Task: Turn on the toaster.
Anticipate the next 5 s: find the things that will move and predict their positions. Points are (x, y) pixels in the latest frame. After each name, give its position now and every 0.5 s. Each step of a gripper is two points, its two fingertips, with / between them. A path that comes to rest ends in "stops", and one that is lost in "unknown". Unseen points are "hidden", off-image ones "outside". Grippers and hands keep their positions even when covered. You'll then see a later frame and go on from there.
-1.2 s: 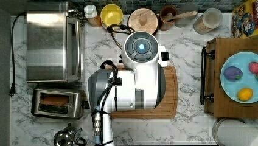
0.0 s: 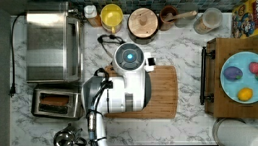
gripper: (127, 74)/(124, 72) (111, 99)/(108, 98) (98, 112)/(95, 112) (87, 106)/(83, 106) (84, 106)/(80, 106) (89, 106)/(85, 106) (88, 106)/(85, 106) (90, 108)/(86, 108) (93, 105)/(90, 104) (92, 104)/(88, 103) (92, 103)/(88, 103)

